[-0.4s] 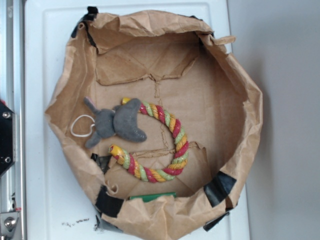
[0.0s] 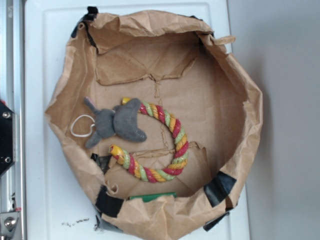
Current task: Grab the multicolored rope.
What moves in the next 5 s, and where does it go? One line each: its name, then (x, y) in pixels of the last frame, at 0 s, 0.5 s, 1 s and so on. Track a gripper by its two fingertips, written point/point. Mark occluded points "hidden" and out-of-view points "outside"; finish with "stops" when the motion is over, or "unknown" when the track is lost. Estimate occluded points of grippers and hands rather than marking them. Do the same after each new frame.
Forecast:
multicolored twisted rope: (153, 142) (153, 142) (153, 142) (153, 142) (153, 142) (153, 142) (153, 142) (155, 142) (159, 143) (161, 143) (158, 140)
gray plush bunny: (116, 123) (116, 123) (116, 123) (116, 123) (116, 123) (116, 123) (115, 125) (114, 128) (113, 129) (114, 128) (115, 124)
black robot gripper: outside outside (138, 173)/(102, 135) (152, 168)/(117, 133) (177, 160)/(142, 130) (196, 157)/(161, 129) (193, 170)/(153, 137) (201, 172)/(153, 139) (206, 168)/(160, 139) (198, 164)/(169, 142) (188, 161)/(173, 149)

